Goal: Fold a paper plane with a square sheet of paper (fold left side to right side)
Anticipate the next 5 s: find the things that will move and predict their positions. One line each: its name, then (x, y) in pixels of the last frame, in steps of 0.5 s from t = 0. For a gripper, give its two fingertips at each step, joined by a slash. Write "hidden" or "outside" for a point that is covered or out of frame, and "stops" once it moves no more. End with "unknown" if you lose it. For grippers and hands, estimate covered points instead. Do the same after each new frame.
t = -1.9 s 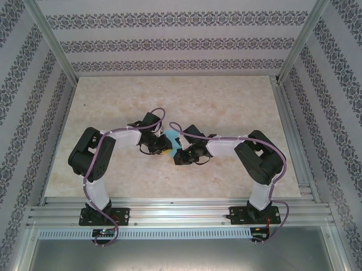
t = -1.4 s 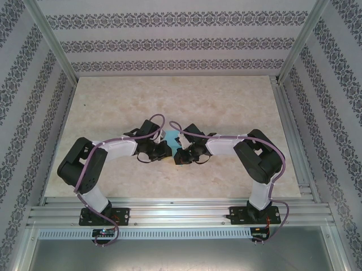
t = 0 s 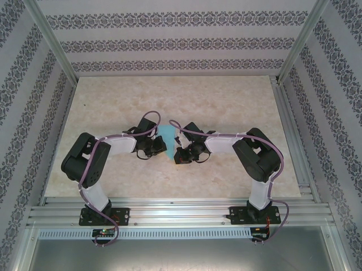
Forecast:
robot's left gripper: (165, 151)/(165, 150) (160, 149)/(162, 148) (161, 150)/(162, 149) (161, 148)/(164, 147) (159, 146)/(162, 145) (158, 145)/(161, 144) (148, 136)/(151, 134) (151, 125)/(153, 124) (162, 143)/(164, 142) stops
robot's right gripper: (176, 164)/(176, 164) (177, 164)/(177, 164) (164, 158)/(164, 159) (166, 158)/(167, 158) (167, 158)/(167, 158) (167, 158)/(167, 158) (167, 159)/(167, 159) (168, 159)/(168, 159) (170, 160)/(170, 160) (167, 150)/(167, 150) (166, 155)/(166, 155)

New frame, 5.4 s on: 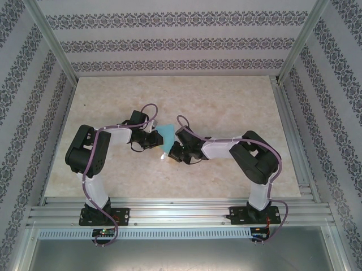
robot's left gripper: (162, 145)/(163, 144) (162, 144)/(164, 143) (149, 123)/(157, 118) (144, 137)/(152, 132) (147, 144)/(154, 138) (154, 141)/(159, 137) (162, 139)/(163, 138) stops
robot's right gripper: (170, 157)/(170, 157) (181, 161)/(183, 162) (171, 137)/(176, 138) (171, 143)/(174, 143) (173, 144)/(173, 144) (173, 144)/(173, 144) (173, 144)/(175, 144) (178, 140)/(185, 140) (164, 158)/(172, 156) (163, 156)/(170, 154) (166, 158)/(170, 157)

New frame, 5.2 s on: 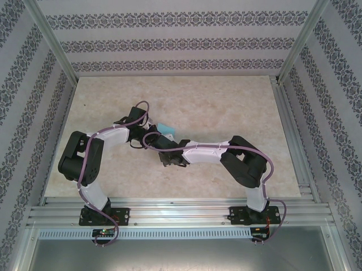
robot's left gripper: (163, 141)/(163, 141) (154, 144)/(161, 138) (143, 142)/(149, 136) (157, 147)/(159, 145) (162, 151)/(163, 150) stops
robot's right gripper: (167, 158)/(169, 157) (166, 156)/(168, 155) (166, 159)/(167, 158) (173, 162)/(175, 161) (171, 163)/(174, 162) (171, 165)/(174, 163) (171, 165)/(174, 164) (172, 165)/(173, 164) (169, 159)/(173, 158) (168, 158)/(169, 157) (169, 155)/(172, 155)

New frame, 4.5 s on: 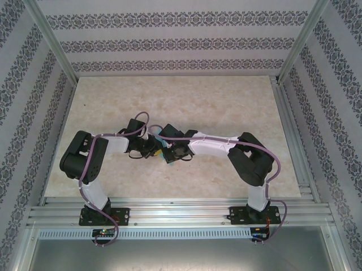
robot's left gripper: (163, 151)/(164, 150) (163, 151)/(164, 150) (161, 151)/(163, 149) (151, 148)/(155, 144) (159, 151)/(162, 148) (162, 148)/(164, 145) (163, 147)/(166, 144) (161, 148)/(165, 144) (160, 146)/(162, 143) (163, 145)/(167, 140) (162, 147)/(168, 140)
robot's right gripper: (168, 158)/(169, 157) (169, 155)/(172, 155) (167, 154)/(167, 154) (167, 156)/(167, 156) (166, 156)/(167, 156) (167, 154)/(170, 154) (165, 149)/(171, 149) (167, 150)/(169, 150) (167, 152)/(169, 152) stops

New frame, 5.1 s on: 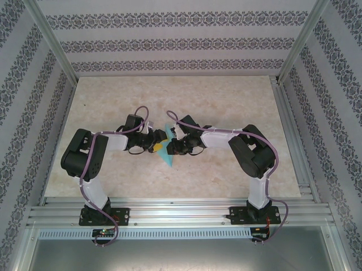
robot's left gripper: (163, 146)/(168, 140) (163, 146)/(169, 140) (163, 146)/(169, 140) (163, 146)/(169, 140) (158, 150)/(165, 145) (159, 149)/(163, 146) (153, 146)/(155, 145) (157, 146)/(159, 145) stops
robot's right gripper: (168, 153)/(170, 153) (169, 151)/(173, 151) (170, 145)/(175, 146) (172, 146)/(172, 146) (171, 148)/(171, 148) (169, 147)/(169, 147) (169, 147)/(169, 147) (166, 146)/(166, 146) (168, 146)/(168, 146) (170, 147)/(170, 147) (171, 147)/(171, 147)

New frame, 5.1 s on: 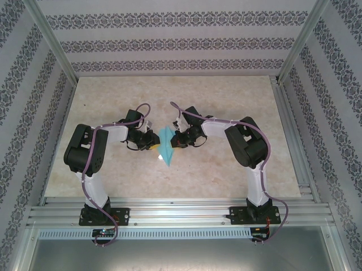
robot's left gripper: (159, 146)/(160, 145) (159, 146)/(161, 145) (159, 146)/(161, 145) (159, 146)/(161, 144) (159, 146)/(161, 145) (159, 146)/(161, 145) (159, 146)/(161, 145) (155, 146)/(162, 142) (168, 142)/(169, 141) (170, 146)/(170, 145) (169, 148)/(170, 147)

